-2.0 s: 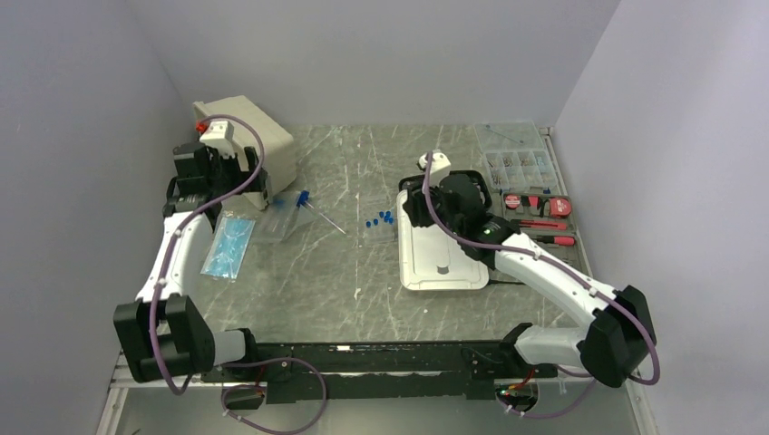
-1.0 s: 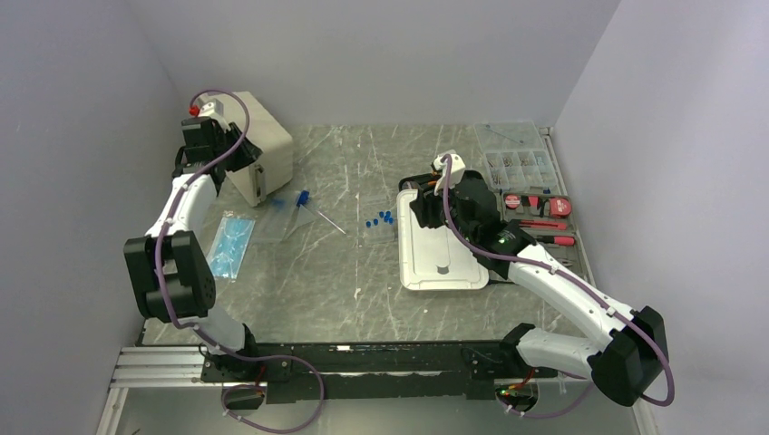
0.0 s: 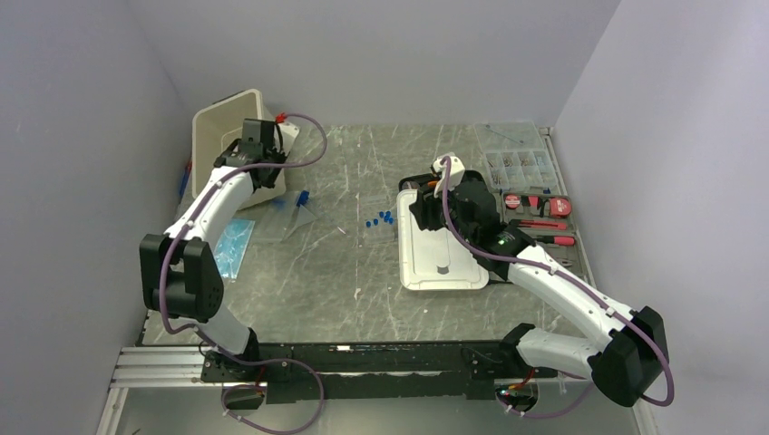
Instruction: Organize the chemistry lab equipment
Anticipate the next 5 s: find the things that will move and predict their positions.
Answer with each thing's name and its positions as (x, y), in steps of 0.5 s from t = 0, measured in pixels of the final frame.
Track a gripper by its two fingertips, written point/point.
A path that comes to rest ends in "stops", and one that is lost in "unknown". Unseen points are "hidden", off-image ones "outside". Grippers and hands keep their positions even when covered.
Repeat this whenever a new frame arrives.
beige plastic bin: (238, 150) (232, 154) (227, 159) stops
clear bag of blue-capped tubes: (275, 217) (275, 217) (275, 217) (275, 217) (275, 217) (275, 217) (275, 217) hidden (264, 168) (243, 175) (232, 181)
robot's left gripper: (260, 173)/(267, 177) (251, 184)/(258, 189) (250, 183)/(259, 189) (239, 173)/(264, 188) (269, 187)/(294, 199) (276, 229)/(290, 237) (277, 234)/(278, 234) (281, 213)/(281, 213) (250, 152)/(250, 152) (199, 151)/(199, 151) (211, 180)/(211, 180)
robot's right gripper: (411, 206)/(425, 199) (411, 207)/(425, 200) (411, 207)/(426, 200) (411, 207)/(427, 199) (412, 206)/(429, 198) (422, 204)/(441, 197) (425, 205)/(445, 198) stops

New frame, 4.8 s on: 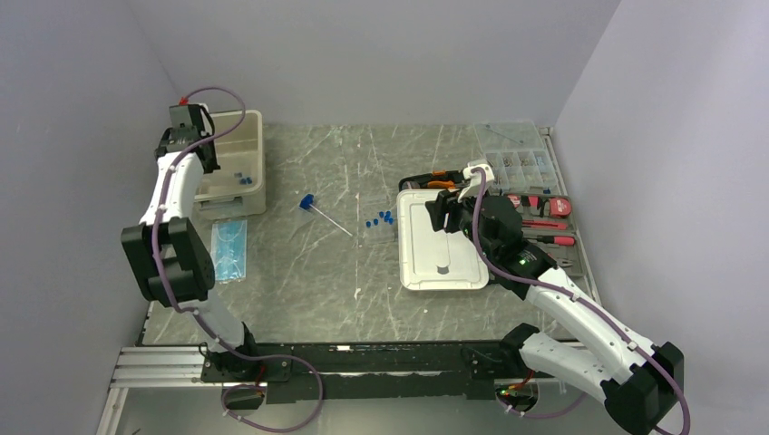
clear plastic funnel: (298, 219) (298, 219) (298, 219) (298, 219) (298, 219) (298, 219) (298, 219) hidden (243, 174) (238, 179) (236, 181)
robot's left gripper: (203, 170)/(203, 170) (208, 185)/(218, 184) (202, 166)/(235, 165) (278, 198)/(308, 206) (289, 220)/(317, 229) (291, 223)/(312, 230) (296, 221)/(307, 226) (291, 214)/(300, 217) (245, 167)/(255, 168) (226, 171)/(235, 169) (225, 183)/(246, 179)

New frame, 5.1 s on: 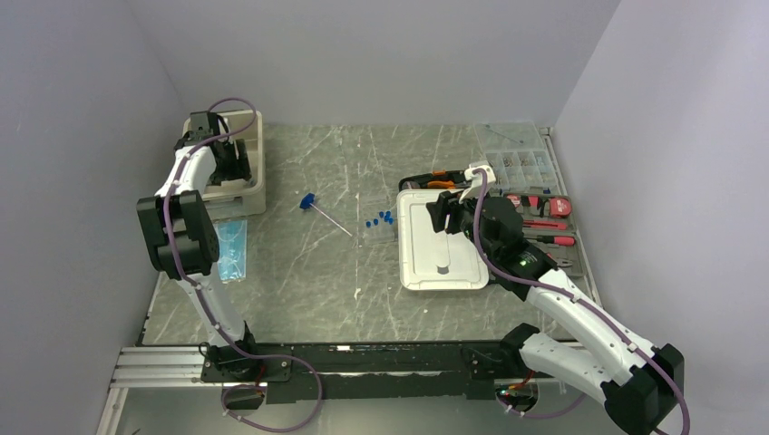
graduated cylinder with blue base: (327, 215) (327, 215) (327, 215) (325, 215) (320, 216) (315, 217) (307, 204) (299, 190) (290, 176) (268, 169) (244, 162)
robot's left gripper: (223, 183)/(248, 178) (227, 159)/(261, 157) (296, 200)/(324, 195) (306, 212)/(326, 206) (309, 209)/(321, 206) (311, 205)/(318, 204) (311, 206)/(318, 205) (313, 208)/(318, 207) (295, 159)/(302, 159) (221, 144)/(227, 143) (229, 140)/(235, 139)

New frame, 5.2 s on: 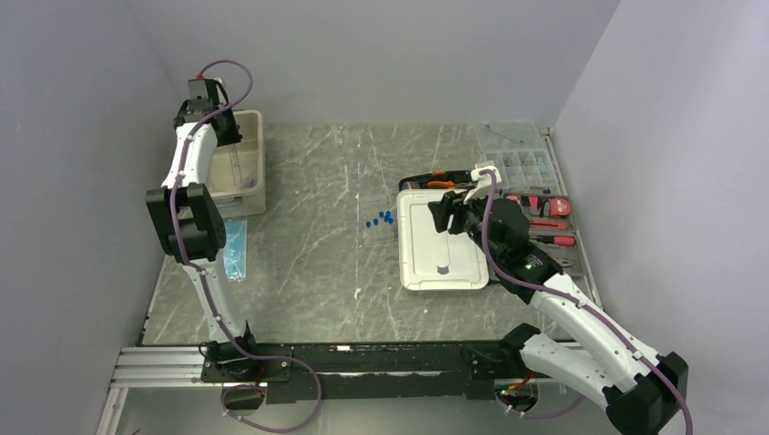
graduated cylinder with blue base: (236, 160) (243, 171) (248, 176) (249, 175) (249, 175) (249, 175) (249, 172) stops
robot's left gripper: (232, 142)/(238, 141) (246, 169)/(252, 167) (237, 173)/(258, 167) (199, 145)/(235, 136) (219, 250)/(253, 238) (215, 270)/(246, 253) (215, 263)/(242, 248) (225, 254)/(236, 248) (223, 260)/(253, 249) (226, 265)/(260, 254) (219, 286)/(251, 270)
robot's right gripper: (430, 202)/(451, 196) (430, 202)/(451, 196) (431, 202)/(451, 196) (430, 202)/(452, 195) (431, 202)/(455, 194) (430, 203)/(458, 194) (433, 203)/(461, 193) (433, 203)/(461, 193) (433, 203)/(462, 193) (435, 202)/(465, 192) (439, 203)/(470, 192)

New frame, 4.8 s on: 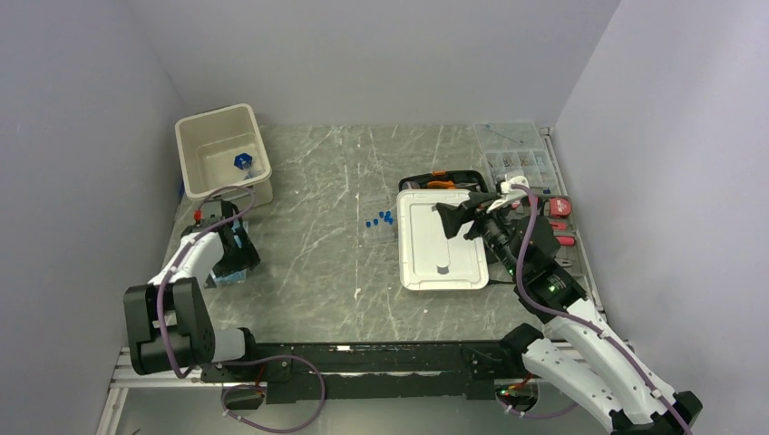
blue face mask packet: (229, 251) (229, 251) (230, 251) (236, 244) (249, 225) (249, 197) (239, 162) (235, 165) (237, 172) (237, 172) (243, 174)
robot's left gripper: (217, 285)/(250, 269) (226, 280)/(249, 268) (239, 273)/(243, 271) (244, 273)/(244, 273) (256, 258)/(256, 258) (248, 189)/(248, 189) (239, 155)/(239, 155) (233, 173)/(248, 161) (237, 164)/(261, 151) (258, 169)/(274, 163) (275, 175)/(281, 173)
robot's right gripper: (438, 203)/(469, 192) (440, 203)/(471, 193) (441, 203)/(472, 194) (443, 202)/(475, 194) (448, 202)/(480, 194) (451, 200)/(484, 194) (453, 199)/(486, 194) (453, 199)/(486, 194) (449, 199)/(481, 194) (464, 207)/(496, 212) (477, 226)/(500, 234)

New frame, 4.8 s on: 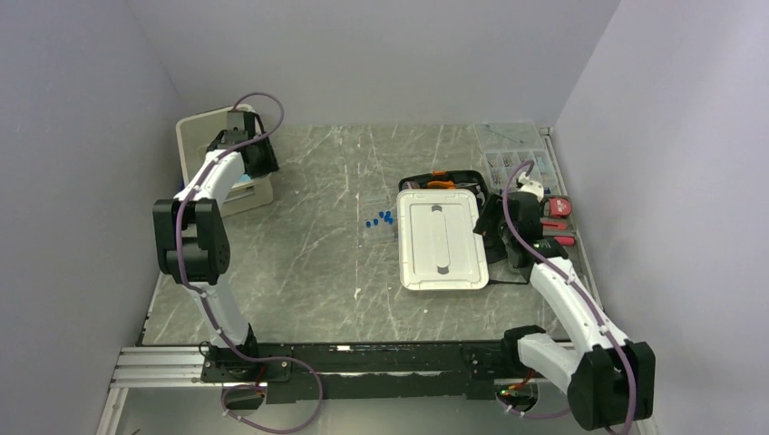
beige plastic bin: (226, 159) (243, 163) (254, 179) (265, 191) (264, 190) (269, 194) stops
blue face mask packet: (238, 172) (253, 180) (265, 197) (275, 210) (275, 210) (281, 214) stops
white bin lid: (442, 239) (442, 239) (442, 239) (441, 238) (443, 230) (451, 218) (449, 196) (421, 187) (391, 185) stops
robot's left gripper: (270, 173)/(279, 169) (284, 186)/(290, 185) (295, 207)/(300, 207) (306, 223)/(311, 223) (307, 220)/(312, 219) (310, 222)/(322, 219) (294, 191)/(326, 188) (342, 177)/(363, 184) (356, 199)/(364, 202) (362, 197)/(363, 197) (332, 179)/(335, 179)
robot's right gripper: (478, 221)/(503, 229) (474, 233)/(491, 239) (473, 238)/(485, 242) (478, 239)/(482, 241) (482, 239)/(482, 239) (496, 223)/(497, 223) (498, 201)/(499, 202) (464, 190)/(465, 190) (445, 183)/(445, 183) (443, 181)/(444, 181) (433, 178)/(463, 179)

